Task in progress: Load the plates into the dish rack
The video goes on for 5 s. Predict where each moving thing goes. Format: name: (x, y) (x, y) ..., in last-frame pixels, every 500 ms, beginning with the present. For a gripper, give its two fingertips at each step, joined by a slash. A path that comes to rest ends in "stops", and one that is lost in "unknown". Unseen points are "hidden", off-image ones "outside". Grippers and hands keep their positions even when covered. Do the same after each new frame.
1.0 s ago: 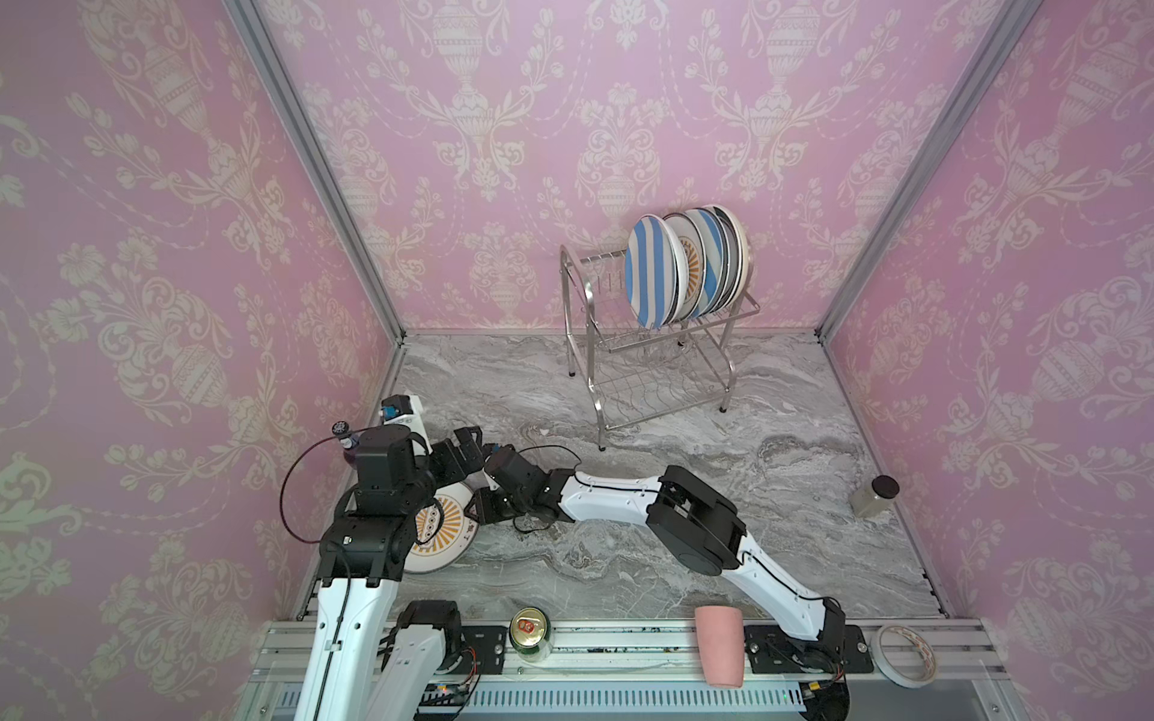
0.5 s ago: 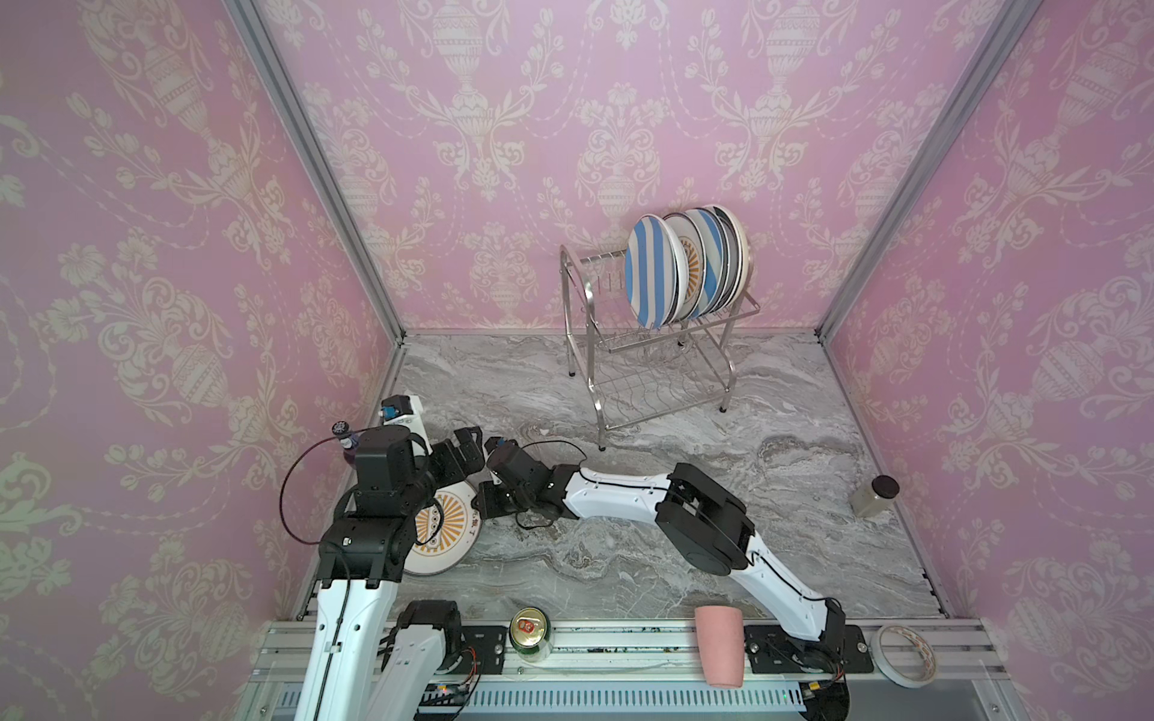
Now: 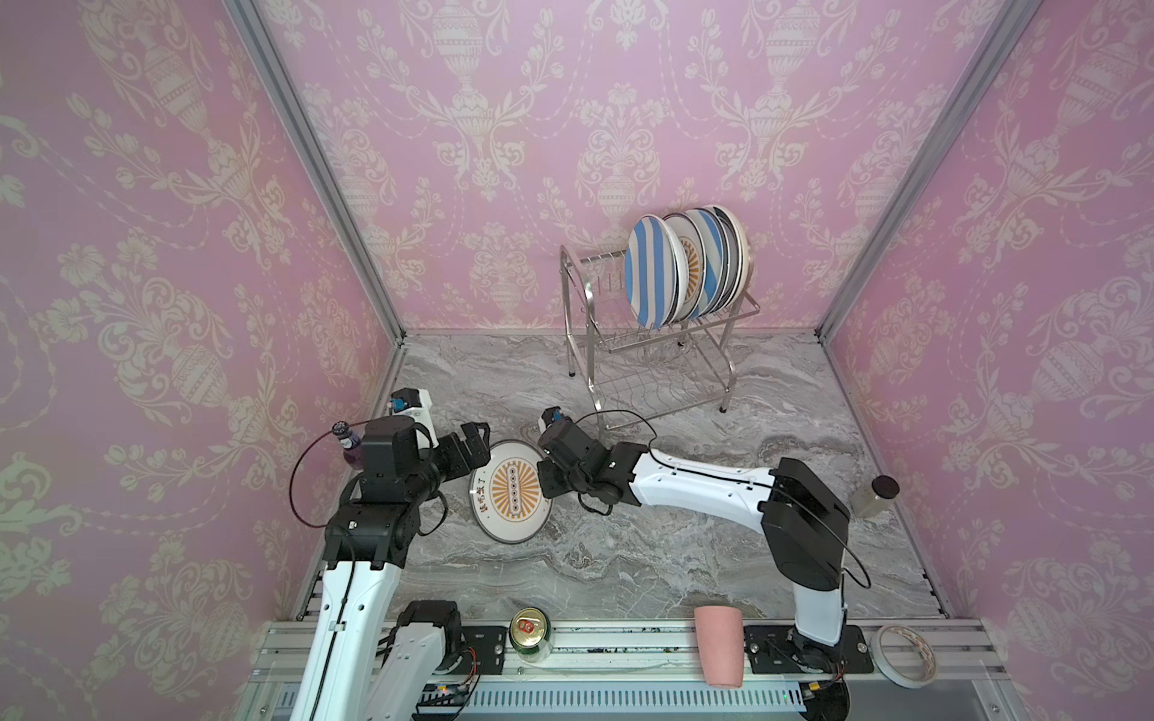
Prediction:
white plate with orange sunburst: (512, 490) (587, 434) (662, 379) (653, 283) (631, 263) (640, 267) stops
robot's left gripper: (441, 443)/(487, 428) (462, 411)/(504, 401) (491, 401)/(531, 397) (513, 395)/(550, 396) (524, 400)/(559, 402) (524, 402)/(559, 404) (523, 404)/(558, 406) (522, 405)/(558, 407) (522, 405)/(558, 408) (520, 407)/(556, 409) (498, 414)/(540, 413)
robot's right gripper: (543, 471)/(545, 470) (613, 442)/(616, 441) (710, 370)/(713, 369) (693, 282)/(697, 281) (652, 250)/(655, 249) (662, 250)/(665, 249) (662, 250)/(664, 250) (649, 259)/(651, 258) (645, 262)/(650, 260) (636, 267)/(653, 262) (646, 275)/(683, 264)

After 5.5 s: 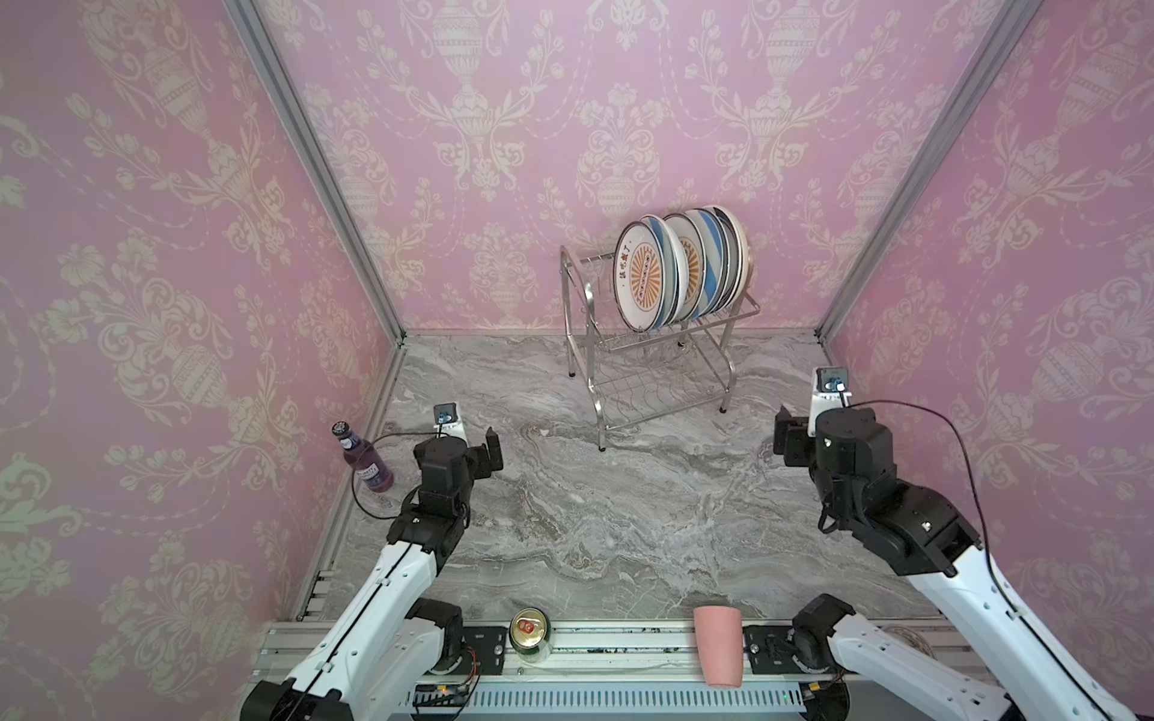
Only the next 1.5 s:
robot's left gripper: (440, 436)/(490, 430) (424, 459)/(471, 450) (441, 446)/(485, 442) (435, 435)/(479, 429)
robot's right gripper: (780, 408)/(833, 406) (772, 463)/(819, 473) (739, 431)/(781, 434) (731, 428)/(772, 428)

